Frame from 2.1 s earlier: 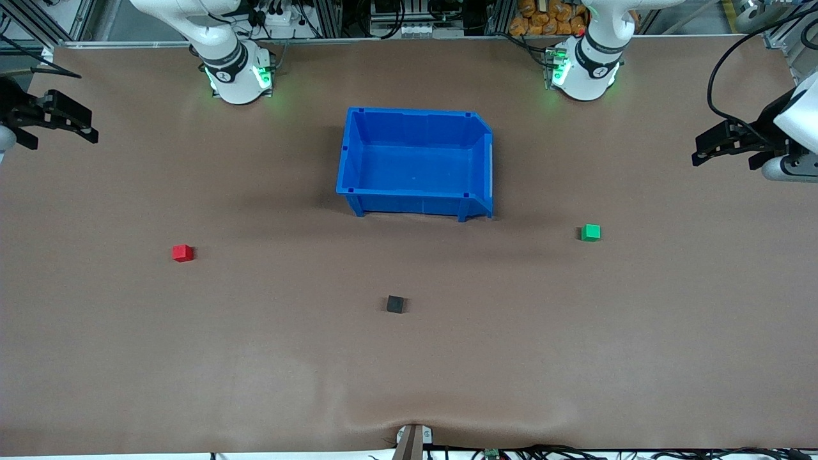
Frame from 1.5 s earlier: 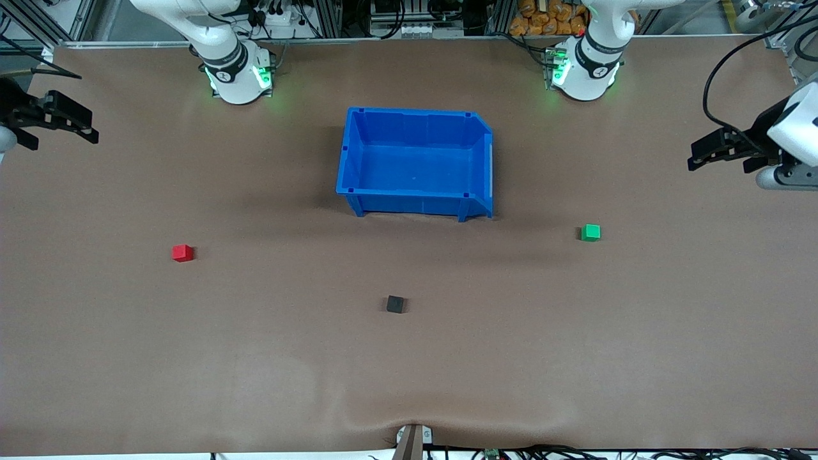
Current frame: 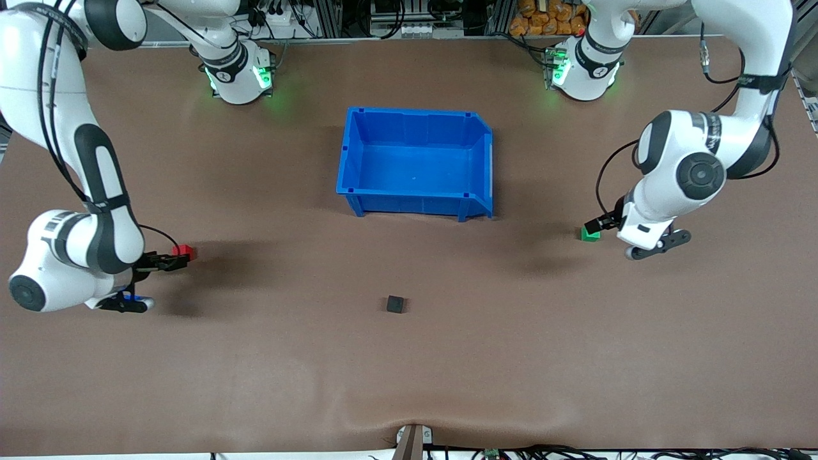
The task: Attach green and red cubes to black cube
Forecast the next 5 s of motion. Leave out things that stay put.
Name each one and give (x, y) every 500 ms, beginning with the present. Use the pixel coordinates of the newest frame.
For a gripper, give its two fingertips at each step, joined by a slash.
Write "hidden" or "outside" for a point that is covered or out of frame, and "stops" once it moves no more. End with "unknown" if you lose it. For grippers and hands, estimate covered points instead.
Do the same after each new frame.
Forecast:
red cube: (183, 253) (183, 253) (183, 253) (240, 271) (321, 293) (358, 301) (370, 303) (378, 304) stops
green cube: (591, 233) (591, 233) hidden hidden hidden (556, 264) (499, 291) (452, 304) (433, 308) (419, 301) (415, 303)
robot's left gripper: (594, 231)/(629, 218) (586, 233)/(621, 234) (578, 239)/(611, 241) (578, 238)/(604, 240) (581, 242)/(594, 241) (559, 274)/(571, 266) (501, 305)/(506, 291) (455, 316)/(456, 302) (438, 318)/(436, 304) (422, 307)/(421, 293) (418, 311)/(418, 297)
robot's right gripper: (156, 254)/(187, 256) (172, 253)/(197, 253) (184, 252)/(197, 253) (249, 265)/(257, 276) (329, 287)/(332, 301) (365, 296)/(365, 311) (376, 300)/(375, 315) (384, 292)/(381, 316) (362, 305)/(357, 339) (291, 289)/(298, 326) (183, 269)/(207, 298)

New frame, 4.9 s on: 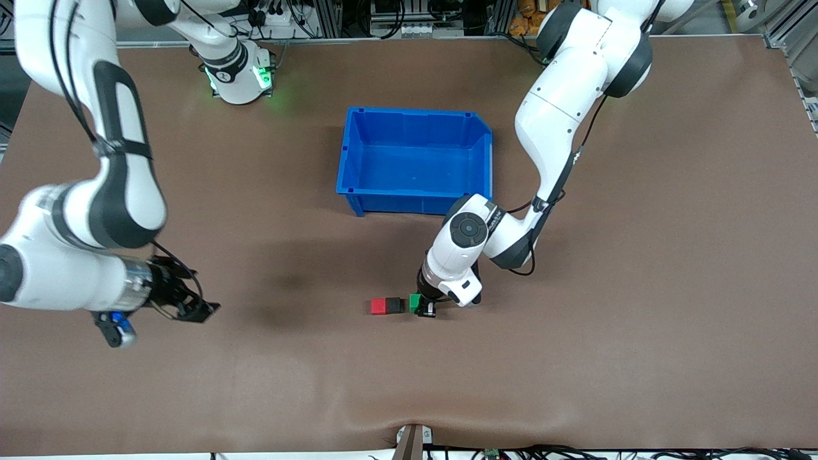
robot's left gripper: (419, 310)/(419, 297) (414, 311)/(413, 297) (410, 315)/(410, 298) (415, 324)/(419, 293) (469, 335)/(475, 297) (568, 335)/(582, 294) (599, 283)/(624, 250) (640, 233)/(678, 214) (673, 212)/(717, 204) (690, 195)/(742, 192) (679, 160)/(735, 166)
robot's right gripper: (195, 276)/(216, 307) (94, 218)/(129, 235) (27, 143)/(76, 144) (21, 147)/(75, 146) (30, 144)/(85, 142) stops

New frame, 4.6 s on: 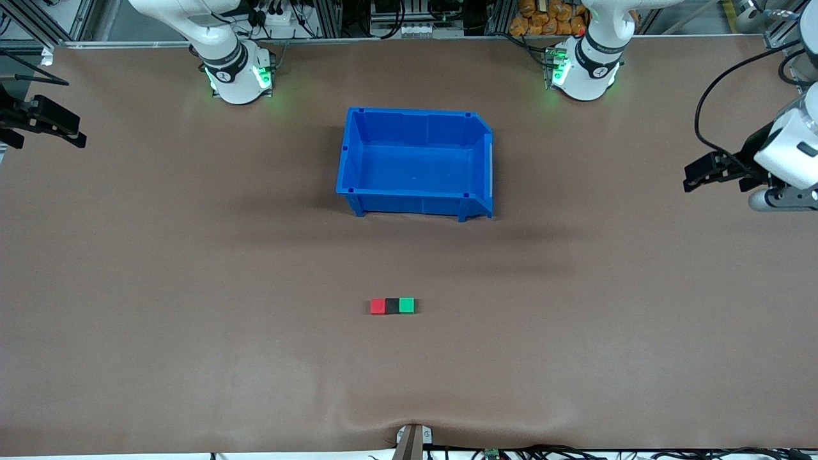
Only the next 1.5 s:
robot's left gripper: (690, 191)/(743, 189) (674, 155)/(731, 162) (689, 151)/(744, 156) (687, 152)/(744, 155)

